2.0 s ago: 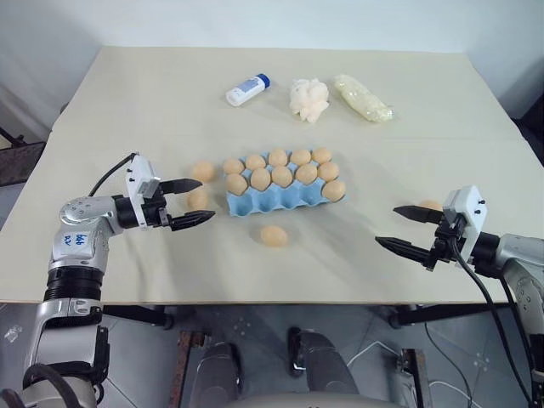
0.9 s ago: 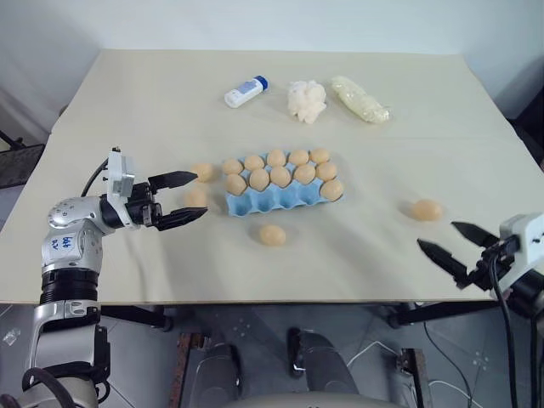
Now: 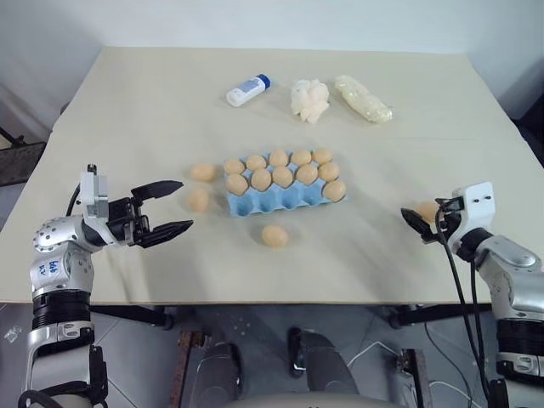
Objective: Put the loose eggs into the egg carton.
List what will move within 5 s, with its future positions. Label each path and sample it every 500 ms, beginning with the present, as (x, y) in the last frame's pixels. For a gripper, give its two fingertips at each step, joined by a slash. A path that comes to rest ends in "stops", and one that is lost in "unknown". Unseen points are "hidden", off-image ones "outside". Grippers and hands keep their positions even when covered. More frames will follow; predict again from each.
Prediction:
brown egg: (428, 210) (423, 205) (365, 182) (330, 182) (321, 187) (312, 192) stops
brown egg: (274, 235) (274, 235) (274, 235) (274, 235) (274, 235) (274, 235) (274, 235) (274, 235) (273, 235) (272, 235) (280, 212)
left gripper: (184, 184)/(194, 222) (186, 196)/(195, 235) (185, 205)/(193, 242) (188, 207)/(195, 243) (190, 205)/(198, 242) (192, 204)/(200, 241) (189, 203)/(198, 241) (182, 203)/(190, 241) stops
right gripper: (434, 200)/(401, 209) (424, 194)/(404, 201) (361, 170)/(346, 180) (332, 168)/(316, 184) (332, 169)/(313, 192) (333, 170)/(311, 199) (344, 199)/(329, 234) (350, 225)/(343, 265) (311, 222)/(302, 254) (284, 223)/(274, 246) (284, 201)/(271, 219)

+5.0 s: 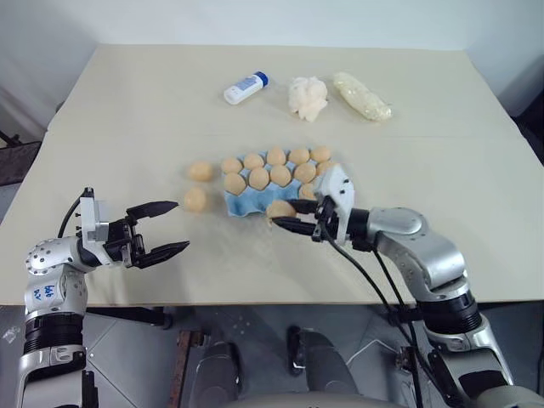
brown egg: (280, 212) (293, 180) (286, 192) stops
brown egg: (197, 200) (197, 200) (197, 200) (197, 200) (197, 200) (197, 200) (199, 197) (201, 193) (198, 176) (250, 170) (264, 185)
left gripper: (178, 204)/(190, 243) (181, 206)/(190, 245) (181, 205)/(190, 245) (176, 195)/(191, 231) (131, 176)/(165, 199) (138, 188)/(179, 196) (160, 190)/(196, 197) (176, 186)/(208, 192) (184, 168)/(216, 173) (247, 161)/(268, 175) (270, 171)/(285, 190)
right gripper: (284, 201)/(271, 219) (299, 171)/(283, 185) (290, 172)/(270, 199) (325, 165)/(304, 197) (371, 185)/(361, 224) (380, 186)/(374, 225) (378, 187)/(373, 226) (377, 190)/(372, 228) (376, 192)/(371, 229) (374, 191)/(368, 228) (380, 195)/(370, 231)

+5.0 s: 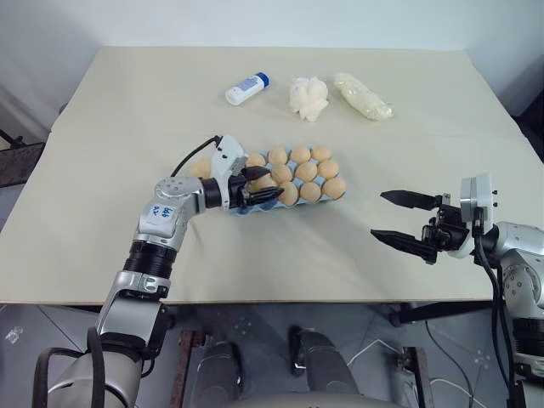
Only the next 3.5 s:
brown egg: (264, 185) (264, 196) stops
brown egg: (202, 172) hidden (202, 172) (202, 172) (202, 172) (204, 172) (218, 160) (242, 194)
left gripper: (270, 171)/(285, 190) (241, 139)/(266, 166) (137, 157)/(175, 166) (133, 180)/(171, 186) (180, 158)/(211, 165) (195, 165)/(222, 174) (214, 151)/(236, 164) (238, 169)/(256, 189)
right gripper: (380, 195)/(370, 231) (380, 191)/(371, 229) (378, 188)/(371, 224) (377, 181)/(371, 218) (373, 185)/(368, 222) (373, 190)/(368, 225) (379, 191)/(372, 227) (379, 196)/(371, 230)

